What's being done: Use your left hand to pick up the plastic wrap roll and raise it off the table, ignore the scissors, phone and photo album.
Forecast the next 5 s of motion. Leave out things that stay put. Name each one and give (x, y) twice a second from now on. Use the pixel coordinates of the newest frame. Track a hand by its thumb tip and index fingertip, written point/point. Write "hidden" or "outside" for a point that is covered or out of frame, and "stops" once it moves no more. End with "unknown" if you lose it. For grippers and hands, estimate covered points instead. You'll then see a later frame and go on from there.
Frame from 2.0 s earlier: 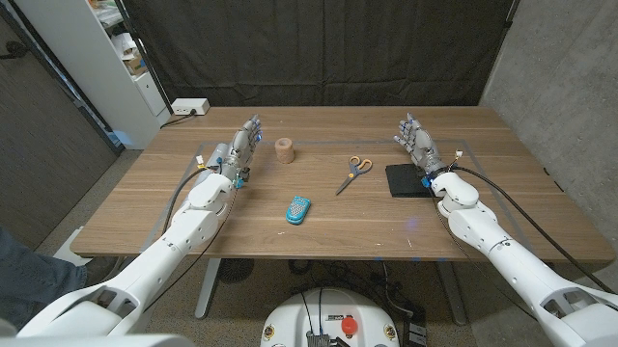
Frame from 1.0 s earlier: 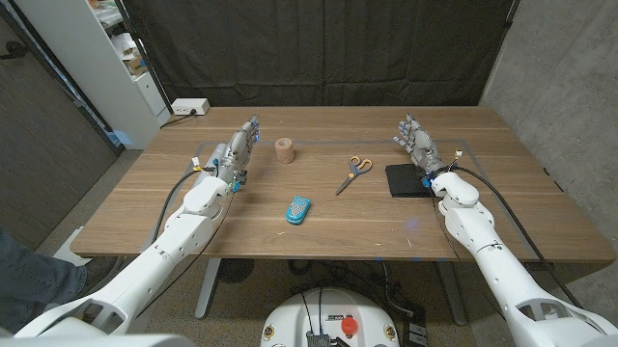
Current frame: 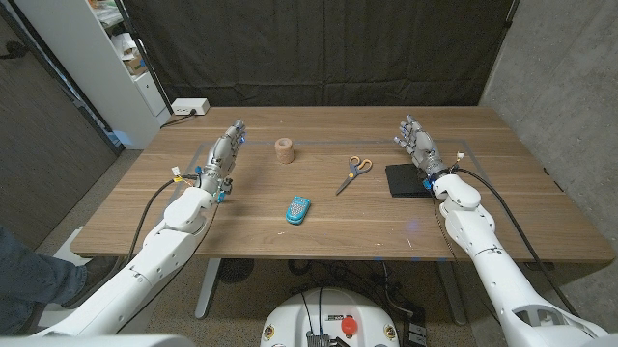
left robot hand: (243, 128)/(240, 120) (235, 129)/(232, 121) (229, 127)/(227, 121) (222, 127)/(219, 121) (213, 126)/(210, 121) (205, 125)/(200, 121) (201, 126)/(194, 121) (200, 128)/(189, 122) (196, 131)/(182, 124) (193, 134)/(177, 125) (192, 136)/(173, 127)

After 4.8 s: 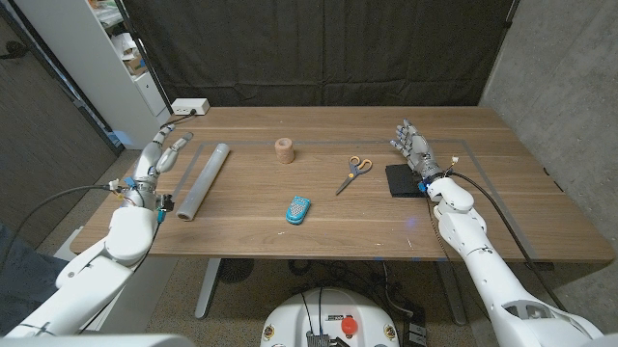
left robot hand: (191, 135)/(174, 126) (193, 139)/(173, 128) (199, 144)/(177, 132) (202, 148)/(176, 134) (205, 152)/(176, 135) (206, 156)/(175, 139) (208, 160)/(174, 144) (211, 165)/(179, 150) (215, 169)/(185, 157) (218, 173)/(189, 161) (221, 176)/(194, 164)

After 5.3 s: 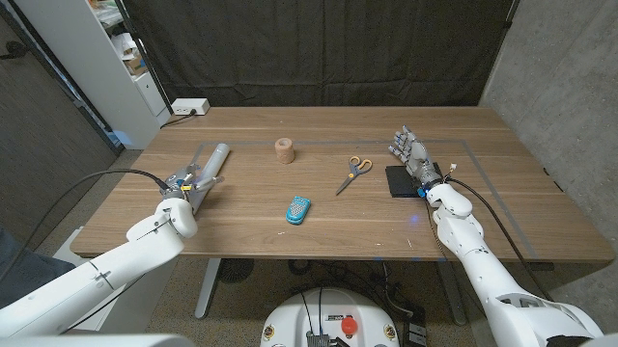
left robot hand: (223, 178)/(196, 167) (220, 182)/(193, 171) (218, 184)/(191, 173) (221, 184)/(193, 175) (219, 184)/(195, 176) (214, 185)/(196, 176) (211, 185)/(196, 176) stops

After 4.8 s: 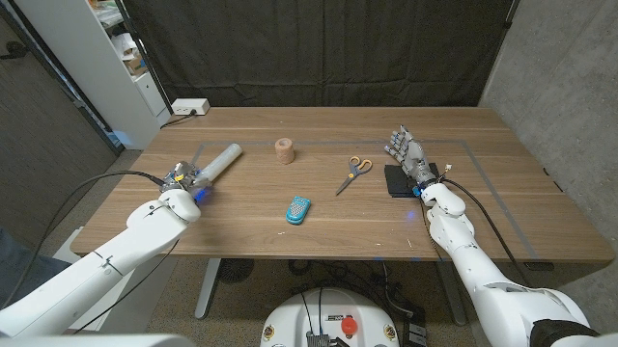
plastic wrap roll: (204, 177) (202, 173) (200, 171) (200, 169) (200, 166) (201, 162) (202, 157) (201, 150) (200, 143) (200, 136) (201, 134)
left robot hand: (210, 183)/(195, 170) (209, 179)/(193, 165) (208, 176)/(192, 161) (208, 173)/(192, 158) (209, 171)/(193, 154) (211, 167)/(196, 150) (213, 161)/(199, 145) (212, 154)/(197, 137) (211, 147)/(196, 129) (212, 140)/(196, 123) (212, 139)/(197, 120)
right robot hand: (385, 148)/(402, 125) (385, 148)/(402, 125) (385, 148)/(401, 125) (385, 143)/(403, 120) (385, 138)/(402, 117) (384, 135)/(402, 114) stops

